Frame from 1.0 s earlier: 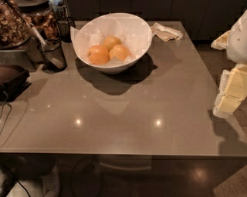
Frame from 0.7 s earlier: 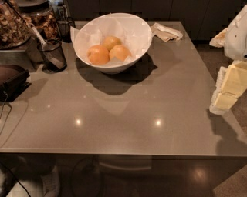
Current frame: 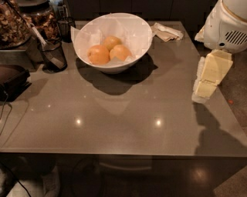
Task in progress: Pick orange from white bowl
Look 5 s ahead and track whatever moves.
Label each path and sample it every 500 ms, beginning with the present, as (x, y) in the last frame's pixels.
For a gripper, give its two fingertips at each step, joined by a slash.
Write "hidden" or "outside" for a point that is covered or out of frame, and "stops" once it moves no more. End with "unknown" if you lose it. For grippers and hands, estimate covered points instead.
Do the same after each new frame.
white robot gripper with yellow fingers: (198, 101)/(196, 38) (190, 96)/(186, 35) (181, 87)/(180, 30) (157, 63)/(164, 16) (151, 59)/(160, 13) (140, 55)/(148, 15) (129, 51)/(137, 16) (121, 49)/(129, 18) (119, 51)/(127, 21) (118, 53)/(126, 25) (117, 56)/(125, 28)

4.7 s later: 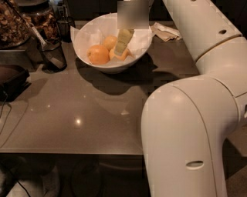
orange: (120, 54) (120, 54) (120, 54) (120, 54) (120, 54) (120, 54) (120, 53) (120, 50) (121, 47) (121, 45) (120, 41)
white robot gripper with yellow fingers: (118, 54)/(126, 26) (117, 56)/(125, 29) (117, 59)/(124, 33) (116, 61)/(124, 36) (116, 62)/(123, 40) (117, 63)/(123, 43) (117, 62)/(122, 46) (117, 60)/(122, 44) (117, 58)/(123, 41) (117, 57)/(123, 39) (115, 54)/(122, 35)

